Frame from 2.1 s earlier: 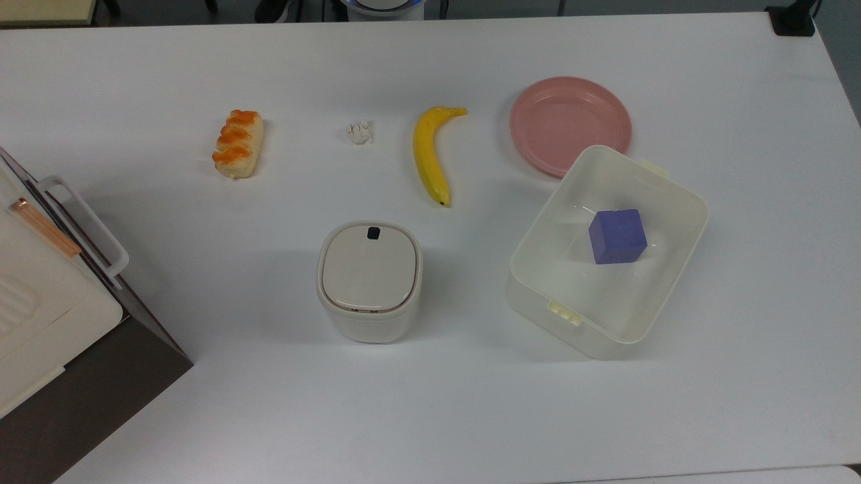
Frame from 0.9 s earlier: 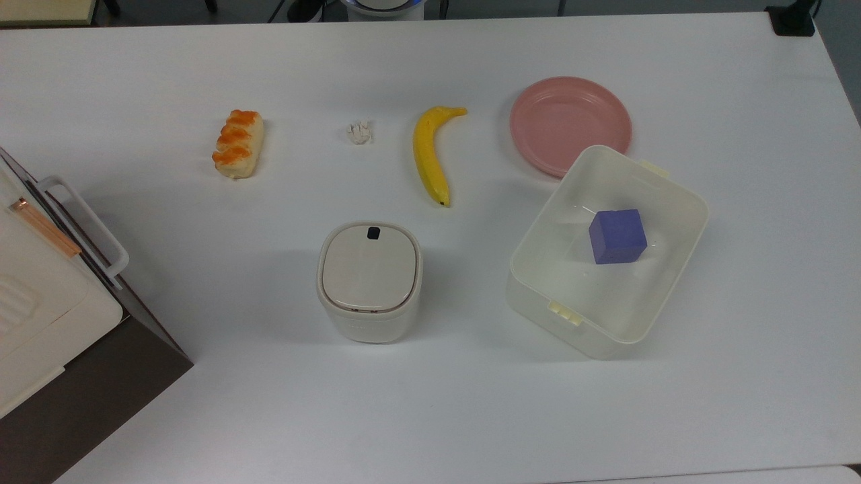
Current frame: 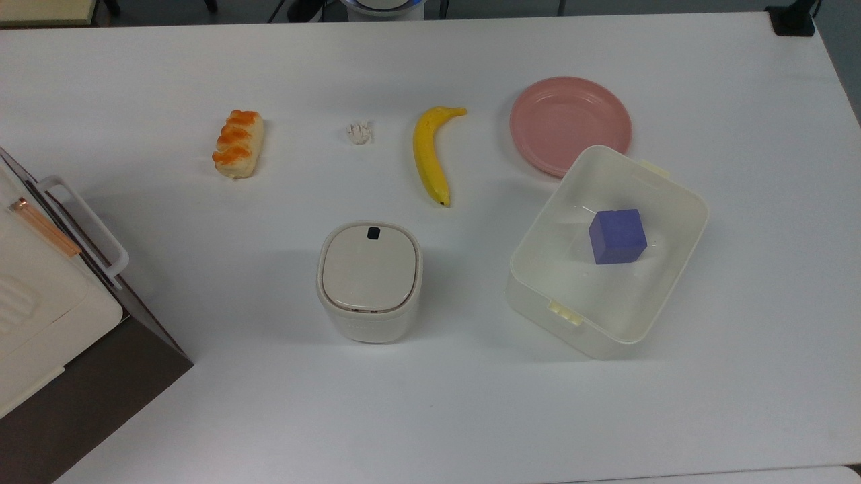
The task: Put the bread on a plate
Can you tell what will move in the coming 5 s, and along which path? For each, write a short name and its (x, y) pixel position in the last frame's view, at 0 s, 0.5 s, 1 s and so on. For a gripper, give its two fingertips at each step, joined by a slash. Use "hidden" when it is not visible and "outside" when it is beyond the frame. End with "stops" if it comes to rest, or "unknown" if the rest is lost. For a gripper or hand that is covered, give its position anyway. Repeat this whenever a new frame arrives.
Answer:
toasted bread roll: (238, 144) (238, 144) (238, 144) (238, 144) (238, 144) (238, 144) (238, 144) (239, 145) (241, 146) (235, 151) (291, 133)
robot gripper: outside outside outside outside (230, 37)/(306, 49) (208, 80)/(280, 95) (192, 111)/(260, 125) (199, 125)/(266, 139) (210, 131)/(269, 143) (222, 132)/(260, 143) (277, 113)/(316, 121)

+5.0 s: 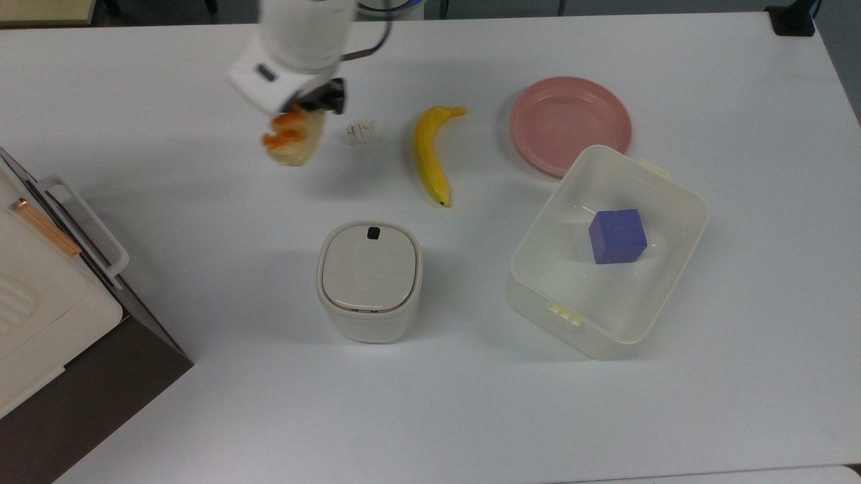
toasted bread roll: (295, 132) (442, 124) (530, 117) (555, 119) (550, 136) stops
robot gripper: (281, 112)/(320, 120) (424, 106)/(462, 110) (513, 97)/(546, 102) (534, 98)/(571, 100) (522, 97)/(565, 99) (490, 93)/(545, 100) (378, 66)/(452, 85) outside outside outside outside

